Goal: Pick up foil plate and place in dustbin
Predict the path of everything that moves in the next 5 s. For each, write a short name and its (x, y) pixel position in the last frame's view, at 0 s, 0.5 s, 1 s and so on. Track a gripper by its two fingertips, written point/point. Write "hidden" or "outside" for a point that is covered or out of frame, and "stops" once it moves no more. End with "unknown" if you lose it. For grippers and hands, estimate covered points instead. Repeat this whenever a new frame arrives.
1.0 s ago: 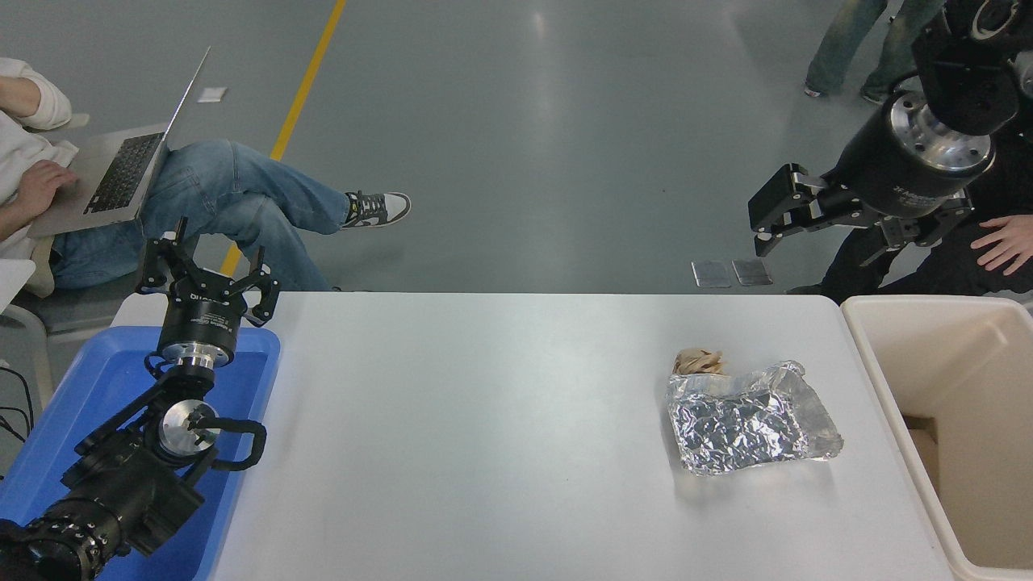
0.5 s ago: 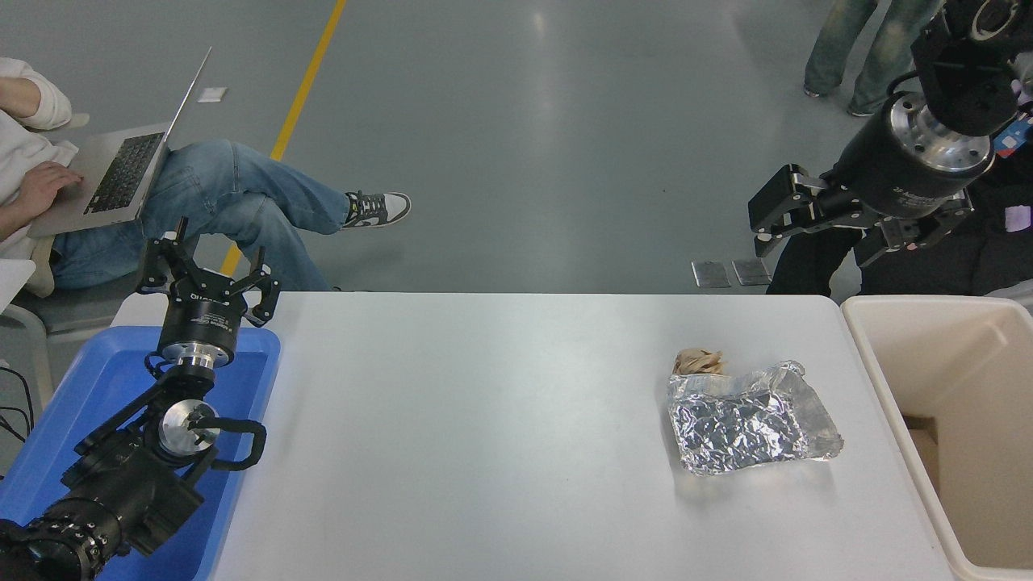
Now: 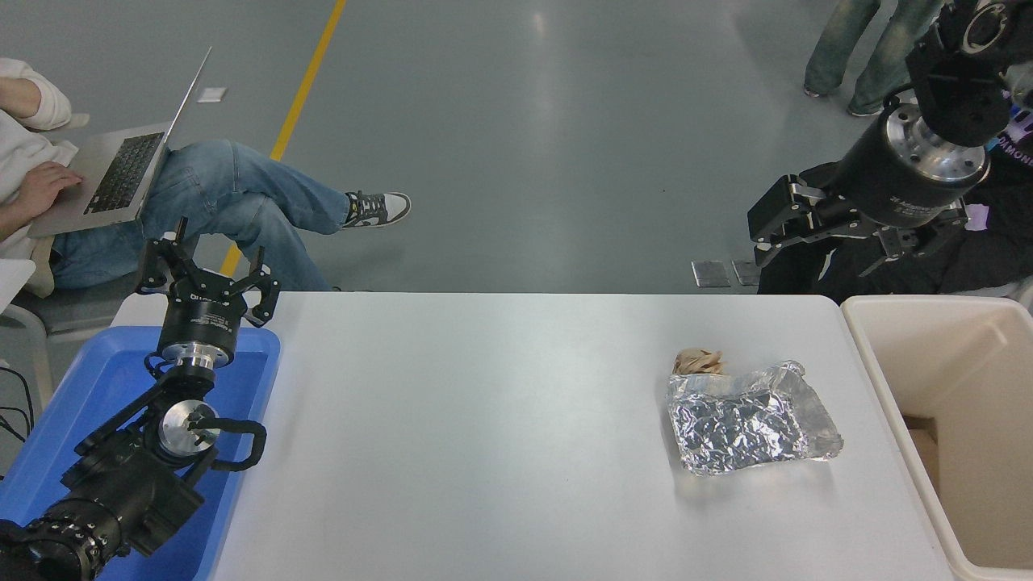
crinkled foil plate: (752, 420) (752, 420) (752, 420) (752, 420) (752, 420) (752, 420) (750, 419) (739, 415) (757, 408) (789, 318) (820, 216)
robot's right gripper: (766, 255)/(859, 265) (776, 280)/(868, 291) (782, 366)/(868, 384) (792, 405)/(857, 449) (798, 438)/(847, 496) (763, 435)/(793, 484) (752, 462)/(752, 462) (744, 464)/(744, 464) (787, 456)/(787, 456) (840, 356)/(840, 356) (867, 247)/(867, 247)

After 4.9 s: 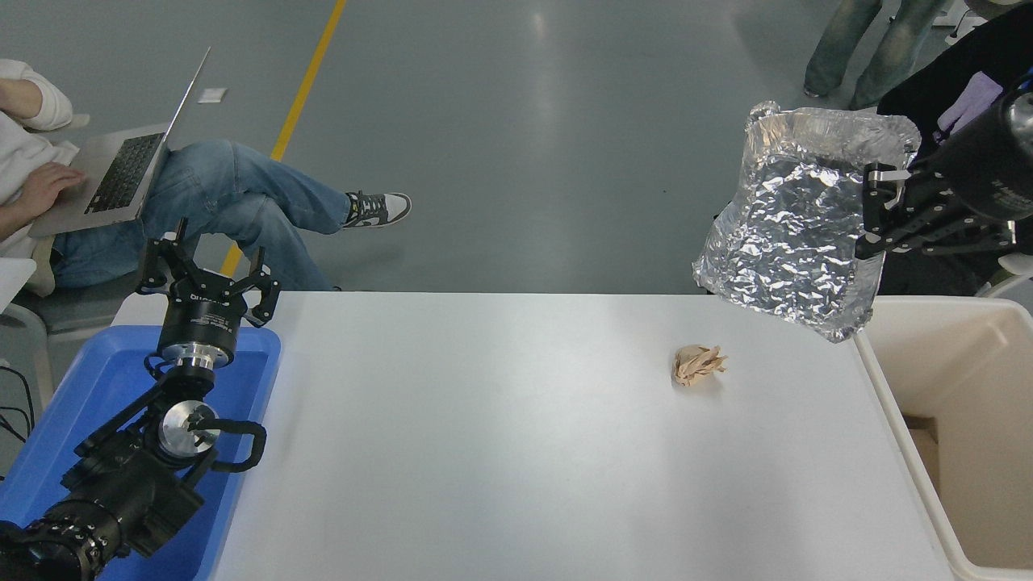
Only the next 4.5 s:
crinkled foil plate: (805, 220) (879, 202) (989, 268) (1018, 328) (1026, 363) (1023, 387) (973, 464) (946, 504) stops
robot's right gripper: (864, 259)/(864, 259) (941, 241)/(941, 241) outside outside outside outside outside outside (954, 338)/outside (838, 288)/(930, 306)

